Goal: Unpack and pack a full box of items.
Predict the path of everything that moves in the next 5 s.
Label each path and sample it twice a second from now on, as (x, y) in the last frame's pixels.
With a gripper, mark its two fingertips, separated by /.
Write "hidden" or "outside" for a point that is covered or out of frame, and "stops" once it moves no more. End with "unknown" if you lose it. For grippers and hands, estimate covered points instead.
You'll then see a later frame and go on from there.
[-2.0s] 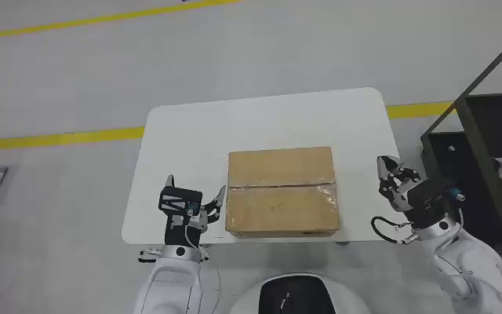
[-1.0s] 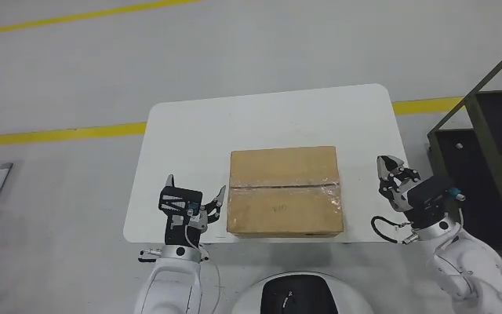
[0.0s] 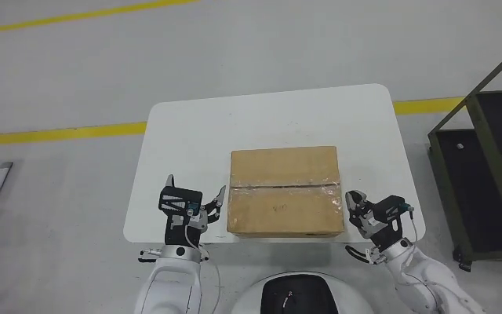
clear packing tape strip: (285, 187) (283, 187) (282, 187) (282, 187) (282, 187) (282, 187) (282, 187) (264, 184) (212, 177) (182, 175) (193, 176)
robot's left gripper: (167, 177)/(228, 188) (180, 175)/(241, 189) (259, 170)/(318, 205) (279, 178)/(332, 219) (315, 186)/(350, 234) (311, 174)/(337, 209) (316, 175)/(327, 197) (302, 171)/(302, 171) (193, 140)/(194, 141) (139, 163)/(141, 165) (86, 157)/(138, 178)
robot's right gripper: (346, 192)/(347, 192) (360, 188)/(360, 188) (392, 186)/(392, 186) (387, 185)/(388, 185) (396, 184)/(397, 184) (396, 186)/(397, 186) (395, 185)/(396, 185) (391, 185)/(391, 185) (384, 184)/(384, 184) (378, 183)/(379, 183) (377, 184)/(378, 183)

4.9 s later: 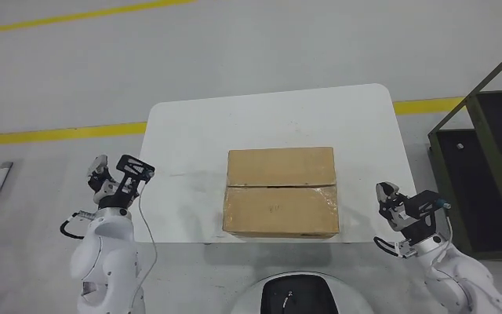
brown cardboard box: (281, 193) (281, 193) (281, 193) (281, 193) (284, 189) (281, 168) stops
clear packing tape strip: (190, 176) (205, 175) (213, 175) (213, 175) (213, 171) (215, 167) (215, 167) (215, 167) hidden hidden hidden
robot's left gripper: (94, 158)/(139, 178) (183, 151)/(226, 183) (275, 162)/(306, 205) (269, 152)/(290, 193) (268, 119)/(285, 160) (278, 81)/(291, 125) (290, 84)/(298, 126) (267, 72)/(294, 114) (213, 134)/(254, 173) (203, 153)/(250, 189) (203, 153)/(250, 189)
robot's right gripper: (377, 183)/(378, 183) (380, 182)/(380, 182) (388, 184)/(389, 184) (393, 184)/(393, 184) (391, 182)/(391, 182) (391, 182)/(391, 182) (393, 180)/(394, 180) (400, 161)/(400, 161) (365, 171)/(366, 170) (352, 162)/(352, 162) (324, 180)/(330, 170)

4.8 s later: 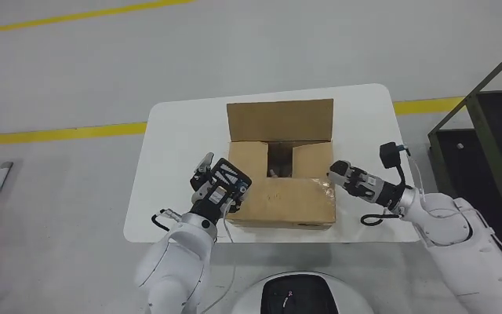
brown cardboard box: (281, 166) (281, 166) (281, 167) (280, 168) (280, 168) (278, 167) (276, 164) (276, 166) (277, 171) (273, 170) (269, 171)
robot's left gripper: (203, 153)/(250, 189) (204, 153)/(250, 189) (203, 153)/(250, 189) (202, 153)/(250, 188) (195, 141)/(247, 173) (224, 142)/(261, 183) (239, 157)/(272, 204) (253, 170)/(286, 223) (243, 166)/(280, 216) (243, 166)/(280, 216) (249, 161)/(285, 207)
robot's right gripper: (327, 175)/(331, 167) (328, 176)/(335, 166) (321, 183)/(326, 174) (318, 203)/(320, 194) (311, 213)/(311, 213) (313, 206)/(313, 205) (336, 186)/(352, 157) (338, 169)/(338, 169) (316, 213)/(316, 213) (342, 194)/(342, 193) (329, 201)/(329, 201)

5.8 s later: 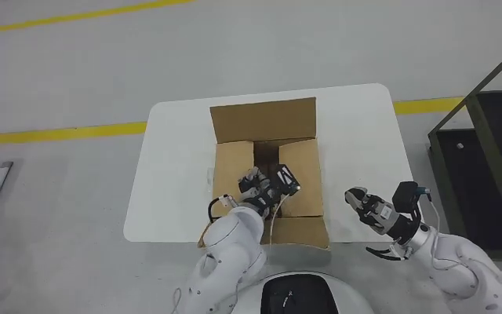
brown cardboard box: (266, 175) (266, 175) (266, 175) (263, 173) (256, 172) (252, 171) (255, 171) (258, 172) (258, 173) (255, 174) (253, 175)
robot's left gripper: (247, 168)/(277, 208) (240, 165)/(261, 202) (239, 177)/(240, 178) (221, 160)/(227, 167) (162, 137)/(196, 172) (127, 154)/(162, 186) (144, 127)/(187, 162) (246, 128)/(282, 172) (224, 145)/(252, 184) (176, 142)/(209, 177) (155, 153)/(188, 185)
robot's right gripper: (345, 192)/(345, 192) (347, 193)/(347, 193) (339, 183)/(340, 183) (303, 191)/(303, 190) (300, 188)/(300, 187) (302, 184)/(303, 184) (326, 159)/(327, 159) (348, 166)/(348, 166) (327, 167)/(328, 166) (296, 181)/(296, 180) (293, 185)/(293, 185)

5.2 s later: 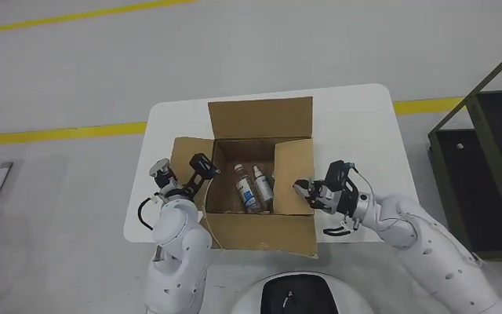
brown cardboard box: (252, 175) (253, 174) (255, 172) (256, 173) (256, 175) (256, 175) (258, 171) (266, 168) (270, 168) (272, 168) (275, 168)
robot's left gripper: (156, 160)/(189, 191) (181, 132)/(223, 164) (256, 153)/(301, 183) (264, 174)/(309, 194) (260, 188)/(298, 185) (268, 192)/(301, 183) (280, 177)/(310, 167) (332, 164)/(372, 167) (342, 180)/(384, 185) (339, 184)/(381, 189) (320, 170)/(365, 179)
robot's right gripper: (293, 185)/(293, 184) (322, 157)/(322, 157) (354, 170)/(354, 169) (339, 186)/(339, 186) (327, 194)/(327, 193) (319, 198)/(319, 198) (325, 193)/(329, 188) (374, 157)/(390, 153) (378, 140)/(389, 141) (354, 147)/(359, 147) (356, 152)/(356, 152)

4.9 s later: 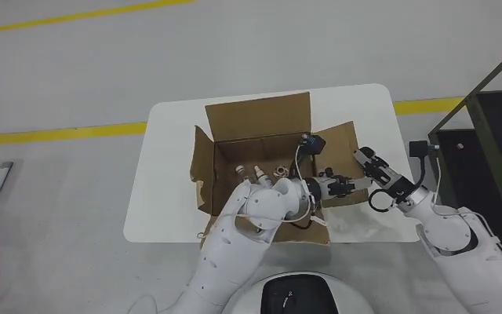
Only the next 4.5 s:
robot's left gripper: (331, 177)/(374, 183) (260, 160)/(305, 172) (206, 153)/(252, 162) (193, 163)/(238, 169) (214, 153)/(261, 161) (247, 173)/(291, 187) (245, 179)/(288, 192) (236, 186)/(274, 192) (236, 189)/(272, 194) (232, 191)/(271, 195)

